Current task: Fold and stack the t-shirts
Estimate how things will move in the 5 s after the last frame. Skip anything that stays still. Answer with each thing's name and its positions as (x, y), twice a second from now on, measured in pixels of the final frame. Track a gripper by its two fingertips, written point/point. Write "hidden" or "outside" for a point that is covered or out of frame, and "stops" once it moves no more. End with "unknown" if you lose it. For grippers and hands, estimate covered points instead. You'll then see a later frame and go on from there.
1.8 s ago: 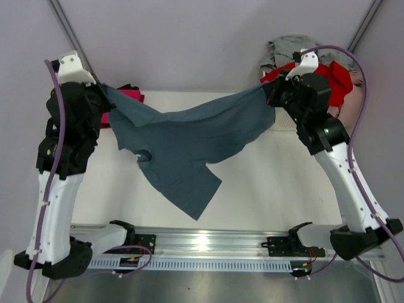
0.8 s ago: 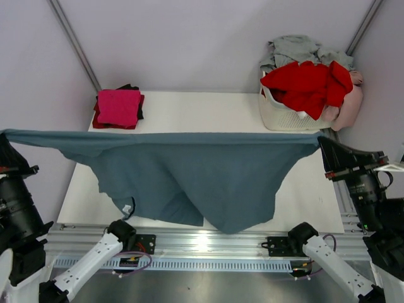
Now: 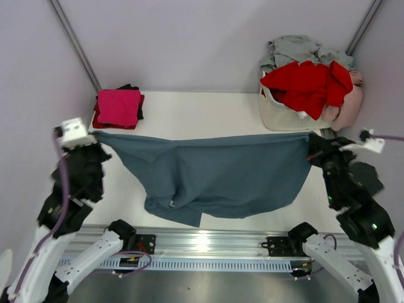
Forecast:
blue-grey t-shirt: (211, 174) (208, 164) (204, 154) (193, 134) (184, 116) (196, 138) (185, 140) (194, 135) (190, 155) (201, 162) (205, 157)
robot's left gripper: (94, 132)/(94, 132) (134, 126)/(134, 126) (137, 97)/(137, 97) (115, 65)/(115, 65) (28, 83)/(28, 83) outside (29, 78)/(29, 78) outside (27, 86)/(27, 86) (147, 86)/(147, 86) (145, 88)/(145, 88)
robot's right gripper: (313, 133)/(313, 133) (265, 118)/(265, 118) (259, 88)/(259, 88) (265, 65)/(265, 65) (324, 47)/(324, 47) (330, 60)/(330, 60) (300, 58)/(300, 58) (387, 90)/(387, 90) (299, 68)/(299, 68) (265, 89)/(265, 89) (264, 97)/(264, 97)

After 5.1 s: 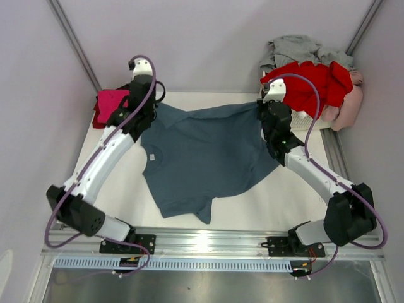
blue-grey t-shirt: (205, 155) (211, 159) (215, 165) (216, 172) (216, 174) (216, 174) (215, 175) (213, 175) (212, 175) (204, 176) (184, 183)
robot's left gripper: (142, 94)/(142, 94) (132, 112)/(132, 112) (136, 123)/(136, 123) (148, 152)/(148, 152) (162, 175)/(162, 175) (164, 185)/(164, 185) (155, 187)/(172, 186) (140, 176)/(160, 171) (125, 178)/(145, 172) (125, 182)/(145, 176) (123, 181)/(143, 175)
robot's right gripper: (265, 99)/(265, 99) (296, 103)/(296, 103) (288, 106)/(288, 106) (281, 121)/(281, 121) (277, 139)/(277, 139) (282, 152)/(282, 152) (271, 153)/(280, 155) (237, 153)/(247, 153) (197, 170)/(205, 167) (178, 183)/(182, 180) (158, 189)/(158, 189)

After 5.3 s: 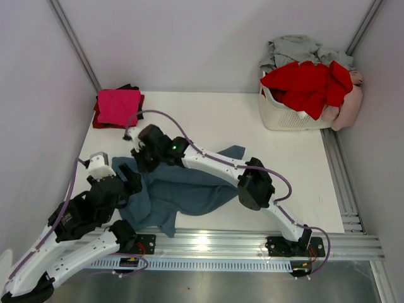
blue-grey t-shirt: (174, 186) (207, 174) (262, 167) (259, 170) (259, 170) (259, 170) (255, 171) (229, 174) (203, 176) (182, 179) (180, 182)
robot's left gripper: (119, 181)/(139, 174) (124, 178)/(143, 171) (133, 176)/(152, 171) (137, 176)/(156, 172) (141, 178)/(159, 175) (140, 181)/(159, 177) (141, 182)/(159, 178) (142, 182)/(159, 178) (143, 183)/(160, 179) (146, 182)/(163, 178) (148, 165)/(167, 160)
robot's right gripper: (140, 171)/(140, 171) (250, 101)/(250, 101) (257, 130)/(270, 137) (228, 129)/(244, 131) (225, 130)/(238, 130) (222, 145)/(232, 144) (231, 150)/(231, 150) (155, 116)/(155, 116) (185, 66)/(185, 66) (227, 97)/(227, 97) (234, 105)/(234, 105)

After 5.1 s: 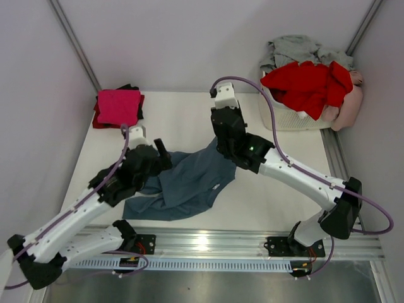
blue-grey t-shirt: (180, 182) (177, 183) (174, 184) (173, 184) (170, 181) (172, 172) (176, 156) (164, 147) (198, 154) (188, 177) (186, 181)
robot's left gripper: (149, 160)/(169, 154) (137, 163)/(154, 155) (146, 172)/(158, 165) (141, 171)/(149, 165) (146, 165)/(146, 165) (118, 114)/(118, 114) (96, 107)/(96, 107) (65, 115)/(65, 115) (50, 145)/(50, 145) (45, 151)/(45, 151) (118, 124)/(118, 124)
robot's right gripper: (235, 107)/(235, 107) (246, 128)/(246, 128) (240, 139)/(240, 139) (240, 143)/(240, 143) (239, 143)/(239, 143) (251, 127)/(251, 127) (286, 92)/(286, 92) (293, 71)/(293, 71) (351, 78)/(351, 78) (317, 84)/(317, 84) (259, 103)/(259, 103)

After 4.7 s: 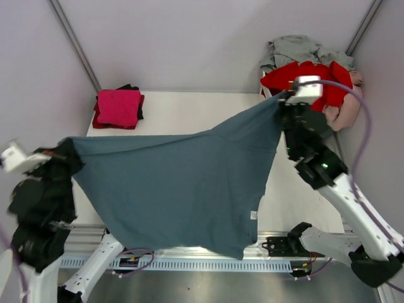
blue-grey t-shirt: (185, 184) (186, 180) (186, 178) (191, 160) (191, 160) (189, 162) (186, 167) (183, 175) (181, 178) stops
robot's left gripper: (69, 137)/(69, 137) (126, 128)/(126, 128) (126, 123)/(126, 123) (136, 111)/(136, 111) (138, 109)/(138, 109) (136, 115)/(136, 115) (134, 129)/(134, 129) (119, 144)/(119, 144) (117, 151)/(117, 151) (120, 151)/(120, 151) (117, 162)/(117, 162)
robot's right gripper: (283, 94)/(283, 94) (255, 105)/(255, 105) (255, 97)/(255, 97) (252, 92)/(252, 92) (245, 109)/(245, 109) (245, 113)/(245, 113) (239, 126)/(239, 126) (257, 149)/(257, 149) (258, 170)/(258, 170) (257, 178)/(257, 178) (269, 186)/(269, 186)

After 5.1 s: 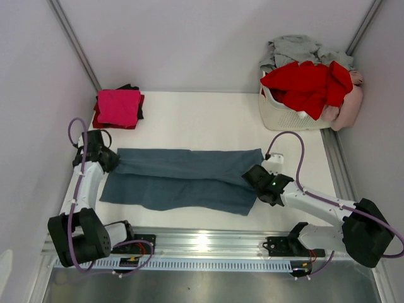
blue-grey t-shirt: (181, 180) (178, 181) (172, 179) (173, 179) (174, 179) (174, 179) (189, 174) (200, 170) stops
robot's left gripper: (117, 163)/(117, 163) (114, 168)/(114, 168) (112, 169)/(112, 169) (112, 163)/(115, 158) (113, 160)/(116, 155) (115, 158)/(118, 154) (117, 157)/(120, 153) (122, 158)/(124, 154) (133, 162)/(135, 159) (133, 168)/(135, 166) (142, 170)/(145, 168)
robot's right gripper: (269, 186)/(269, 186) (260, 187)/(260, 187) (240, 189)/(258, 190) (234, 161)/(254, 163) (236, 158)/(251, 159) (242, 156)/(242, 156) (268, 152)/(268, 152) (260, 140)/(275, 144) (248, 138)/(264, 141) (237, 143)/(254, 145) (233, 146)/(249, 147)

